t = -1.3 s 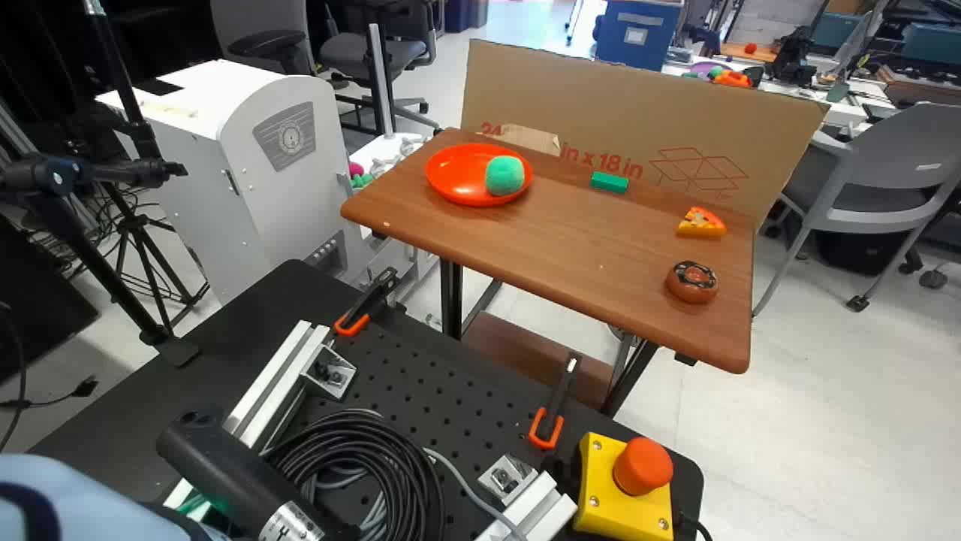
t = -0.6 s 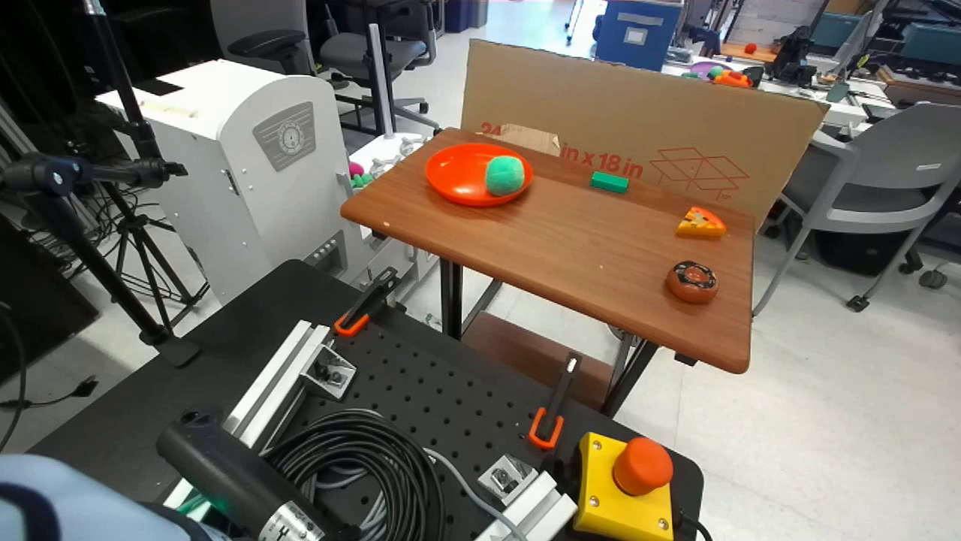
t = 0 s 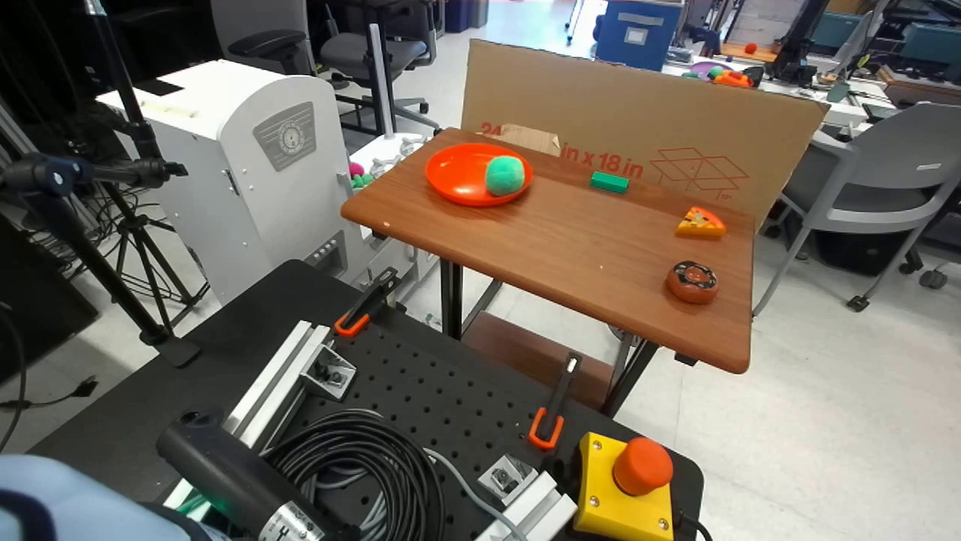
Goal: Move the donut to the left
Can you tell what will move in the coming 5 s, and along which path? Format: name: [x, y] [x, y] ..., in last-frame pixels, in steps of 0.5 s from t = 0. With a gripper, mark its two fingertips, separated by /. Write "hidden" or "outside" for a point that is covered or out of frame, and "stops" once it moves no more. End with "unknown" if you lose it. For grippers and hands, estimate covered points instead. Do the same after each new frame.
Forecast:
brown toy donut: [692, 281] [692, 281] [692, 281] [692, 281] [692, 281] [695, 279] [664, 271] [612, 260] [600, 260] [588, 260] [581, 260]
gripper: [953, 79]/[799, 47] [827, 209]/[725, 184] [767, 268]/[685, 248] [752, 292]/[674, 273] [730, 290]/[657, 272] [719, 294]/[669, 282] [702, 275]/[651, 266] [625, 273]/[577, 266] [604, 264]/[557, 259] [619, 261]/[553, 255] unknown

